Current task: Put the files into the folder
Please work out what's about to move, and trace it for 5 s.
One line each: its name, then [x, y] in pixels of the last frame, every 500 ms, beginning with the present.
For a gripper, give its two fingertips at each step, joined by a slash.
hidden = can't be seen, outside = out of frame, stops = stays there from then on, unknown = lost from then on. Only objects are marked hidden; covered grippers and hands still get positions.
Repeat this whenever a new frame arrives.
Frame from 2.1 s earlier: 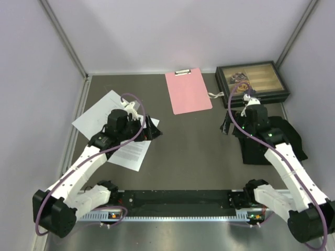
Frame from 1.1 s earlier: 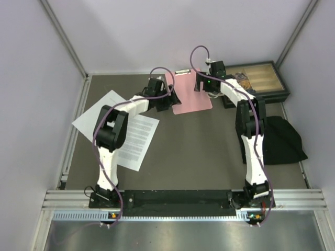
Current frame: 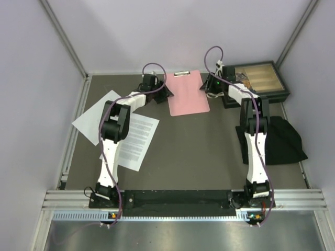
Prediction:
pink clipboard: [187, 93] [185, 110] [190, 124] [190, 124] [190, 124] [191, 126] [190, 136] [186, 151] stops
robot's left gripper: [168, 100]/[173, 96] [166, 115]/[171, 112] [174, 153]/[181, 151] [158, 139]/[171, 137] [165, 152]/[177, 149] [177, 150]/[187, 147] [171, 144]/[181, 141] [162, 143]/[175, 140] [130, 135]/[142, 126] [127, 148]/[137, 137] [128, 146]/[137, 136]
robot's right gripper: [199, 90]/[203, 91] [202, 109]/[204, 109] [202, 136]/[207, 137] [187, 99]/[198, 99] [181, 94]/[192, 92] [183, 100]/[193, 99] [194, 111]/[203, 111] [205, 141]/[219, 141] [160, 120]/[173, 115] [148, 122]/[158, 116] [142, 132]/[151, 128]

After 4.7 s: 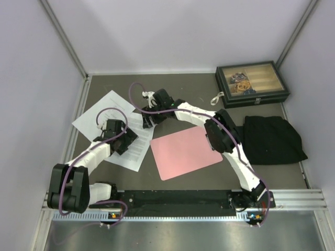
white sheet with dense text: [131, 140] [131, 137] [131, 137] [132, 136] [132, 132] [136, 130] [161, 146] [175, 150] [174, 147] [171, 146] [171, 146]
robot's left gripper: [127, 148]/[137, 137] [128, 146]/[137, 136] [129, 145]/[138, 135] [128, 145]/[138, 135] [128, 145]/[139, 136] [128, 130]/[140, 123] [155, 141]/[168, 137] [170, 145]/[182, 141] [169, 141]/[181, 139] [166, 140]/[179, 140] [165, 140]/[179, 140]
robot's right gripper: [144, 128]/[153, 122] [142, 131]/[151, 130] [139, 124]/[146, 124] [139, 123]/[145, 121] [145, 123]/[145, 123] [146, 114]/[146, 114] [181, 140]/[181, 140] [196, 145]/[196, 145] [210, 138]/[218, 138] [208, 145]/[214, 144] [209, 142]/[216, 140]

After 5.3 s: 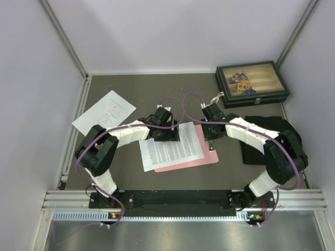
pink clipboard: [182, 147] [182, 147] [182, 147] [182, 147] [181, 147] [180, 146] [177, 145] stops
white sheet with dense text: [171, 146] [171, 146] [171, 146] [171, 146] [171, 146] [170, 145] [166, 144] [165, 143] [165, 143] [163, 145] [166, 146]
robot's left gripper: [165, 140]/[179, 140] [165, 140]/[179, 140] [165, 140]/[179, 140] [166, 140]/[179, 140] [166, 140]/[179, 140] [150, 139]/[167, 139] [131, 144]/[148, 142] [130, 144]/[146, 142] [139, 140]/[154, 141] [129, 143]/[146, 139] [131, 148]/[146, 141]
robot's right gripper: [207, 138]/[213, 137] [206, 140]/[212, 138] [207, 140]/[213, 138] [207, 140]/[215, 138] [209, 141]/[212, 140] [208, 140]/[211, 139] [204, 138]/[206, 137] [202, 136]/[205, 136] stops

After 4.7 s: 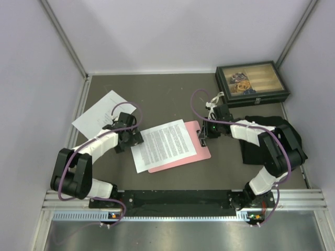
white sheet with dense text: [163, 145] [168, 146] [171, 146] stops
robot's left gripper: [124, 150]/[140, 143] [136, 147]/[151, 140] [139, 145]/[155, 140] [140, 144]/[155, 138] [141, 142]/[157, 138] [142, 142]/[157, 137] [141, 145]/[157, 139] [138, 147]/[155, 143] [137, 149]/[154, 146] [138, 151]/[154, 146] [140, 150]/[156, 146]

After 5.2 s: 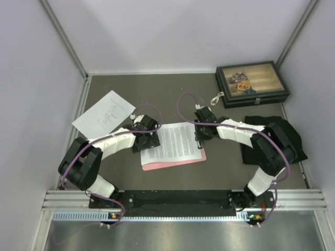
pink clipboard: [171, 145] [171, 144] [171, 144] [173, 145] [180, 145] stops
white sheet with dense text: [170, 143] [170, 143] [171, 143] [172, 144] [178, 143] stops
white sheet with sparse text: [104, 117] [104, 117] [104, 117] [104, 117] [104, 117] [105, 119] [107, 123] [108, 124] [109, 124] [105, 116] [105, 116]
robot's left gripper: [141, 150]/[156, 146] [141, 150]/[157, 146] [142, 150]/[159, 146] [138, 146]/[155, 143] [122, 119]/[134, 109] [115, 100]/[122, 92] [122, 109]/[128, 101] [125, 111]/[131, 103] [129, 113]/[134, 105] [131, 115]/[136, 106] [117, 121]/[128, 112]
robot's right gripper: [197, 139]/[201, 138] [198, 138]/[201, 138] [201, 138]/[201, 138] [202, 138]/[207, 138] [209, 136]/[215, 135] [179, 107]/[192, 105] [145, 105]/[156, 104] [133, 118]/[141, 120] [131, 119]/[137, 121] [127, 123]/[133, 125] [132, 123]/[141, 123]

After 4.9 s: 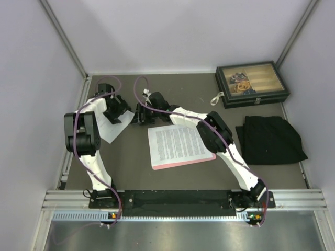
white sheet with sparse text: [105, 116] [105, 116] [107, 117] [112, 122] [113, 122] [114, 121] [124, 125] [142, 132] [162, 142] [174, 146] [176, 145]
robot's left gripper: [121, 121]/[131, 112] [107, 120]/[117, 110] [105, 130]/[112, 123] [110, 135]/[117, 127] [112, 135]/[119, 127] [113, 135]/[120, 127] [114, 134]/[122, 126] [108, 120]/[120, 111] [146, 134]/[159, 129] [151, 136]/[164, 132] [153, 137]/[166, 133]
robot's right gripper: [132, 124]/[140, 124] [134, 119]/[144, 117] [132, 115]/[140, 113] [130, 120]/[136, 119] [125, 123]/[132, 126] [126, 117]/[131, 124] [130, 123]/[130, 123] [153, 126]/[153, 126] [187, 139]/[187, 139] [190, 136]/[190, 136] [192, 134]/[192, 134]

